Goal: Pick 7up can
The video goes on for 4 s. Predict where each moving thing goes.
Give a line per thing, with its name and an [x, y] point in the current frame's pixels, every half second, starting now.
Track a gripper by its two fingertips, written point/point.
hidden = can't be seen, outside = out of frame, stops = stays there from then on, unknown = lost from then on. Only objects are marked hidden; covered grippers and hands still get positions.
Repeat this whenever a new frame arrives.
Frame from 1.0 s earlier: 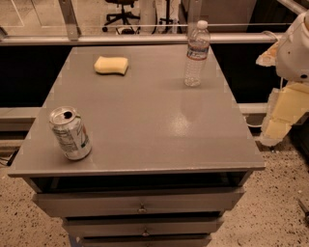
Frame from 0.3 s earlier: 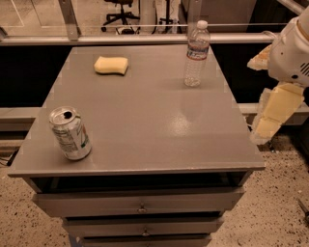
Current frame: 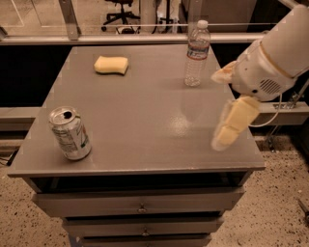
7up can: [70, 133] [70, 133] [70, 133] [70, 133] [70, 133] [70, 133] [70, 133] [71, 126] [77, 111]
robot gripper: [217, 147]/[212, 78] [157, 152]/[158, 80] [131, 154]/[135, 79] [121, 153]/[127, 80] [93, 149]/[104, 82] [73, 154]/[85, 89] [56, 154]/[68, 97] [52, 138]/[64, 103] [58, 119]/[71, 89]

